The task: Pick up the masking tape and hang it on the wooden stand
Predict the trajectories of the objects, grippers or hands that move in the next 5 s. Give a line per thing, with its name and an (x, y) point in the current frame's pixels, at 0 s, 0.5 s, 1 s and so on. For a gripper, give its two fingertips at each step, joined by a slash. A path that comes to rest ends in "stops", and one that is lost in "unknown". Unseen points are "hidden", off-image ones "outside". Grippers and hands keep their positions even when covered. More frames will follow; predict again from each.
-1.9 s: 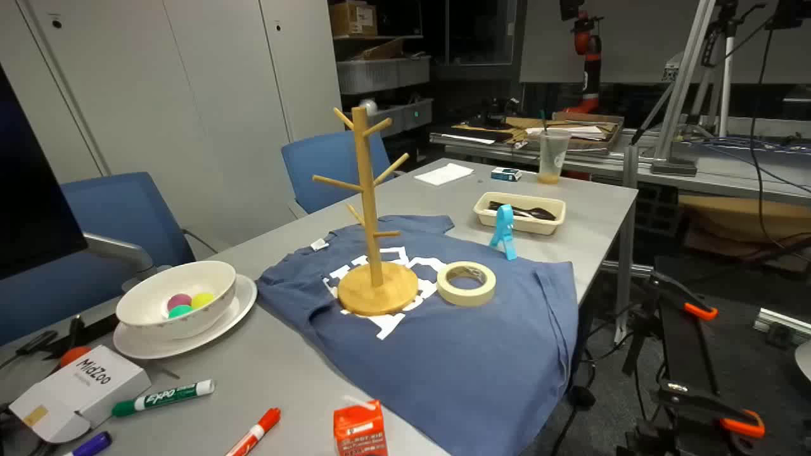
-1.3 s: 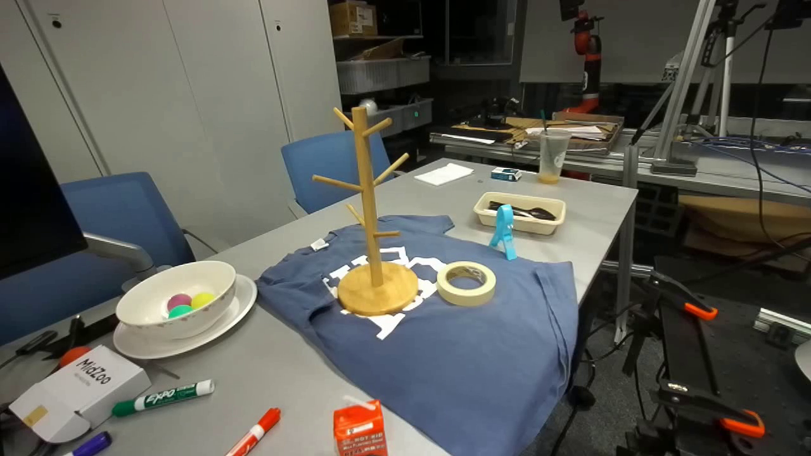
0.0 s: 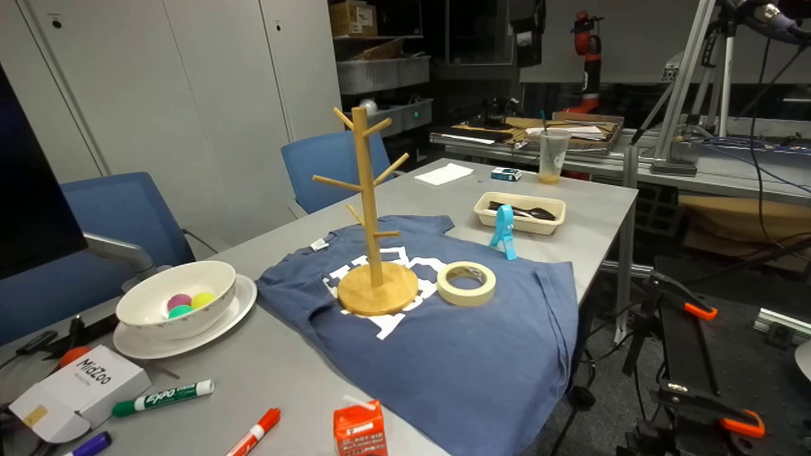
beige masking tape roll: (466, 284) (466, 284) (466, 284) (466, 284) (466, 284) (466, 284) (466, 284) (466, 284) (466, 284) (466, 280) (467, 261)
gripper: (535, 62)/(528, 65) (511, 113)/(497, 124) (497, 160)/(480, 176) (498, 185)/(480, 203) (498, 185)/(480, 203) (495, 207)/(477, 226) (497, 232)/(480, 252) (495, 247)/(477, 268) (490, 254)/(473, 274) (485, 264)/(476, 274) (480, 264)/(475, 268)

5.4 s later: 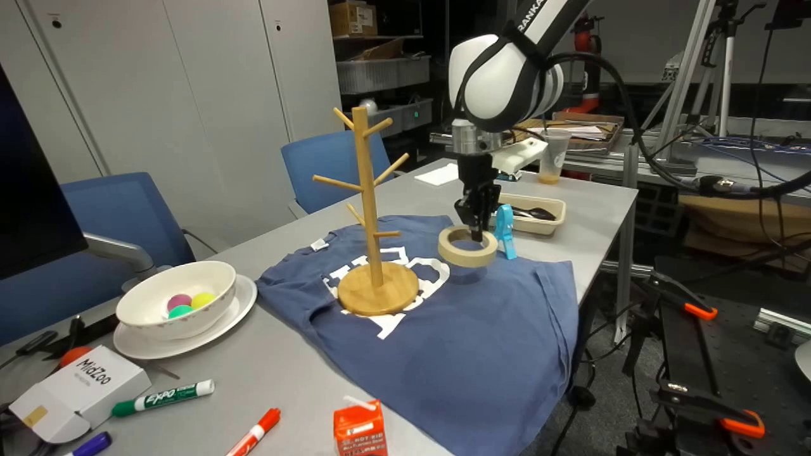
beige masking tape roll: (468, 246) (483, 208) (483, 171) (471, 146) (457, 129) (444, 113) (430, 100) (412, 110) (394, 119) (389, 141) (373, 152)
gripper: (483, 235)/(478, 239) (498, 196)/(493, 200) (499, 161)/(494, 164) (485, 136)/(480, 139) (467, 116)/(462, 121) (455, 92)/(449, 98) (450, 81)/(444, 88) (431, 85)/(424, 92) (416, 103)/(409, 109) (411, 124)/(404, 130) (416, 117)/(395, 135)

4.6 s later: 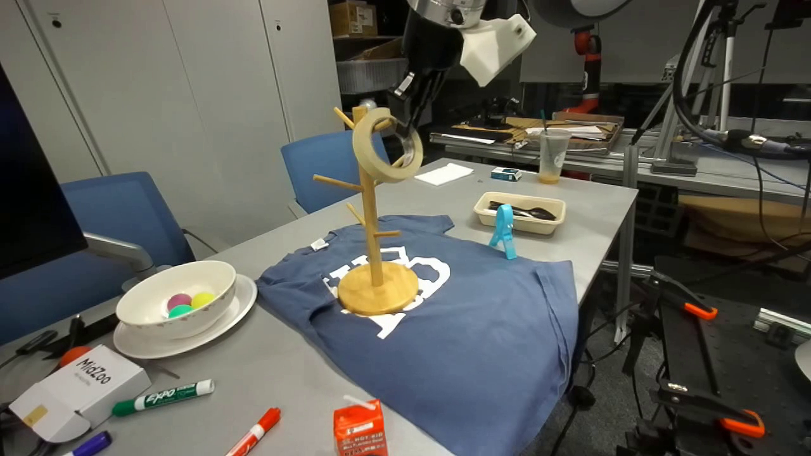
beige masking tape roll: (388, 146) (370, 153) stops
gripper: (410, 124)/(402, 132) (419, 114)/(394, 135) (431, 113)/(403, 138) (465, 100)/(441, 131) (503, 84)/(482, 118) (535, 76)/(520, 109) (541, 81)/(533, 112) stops

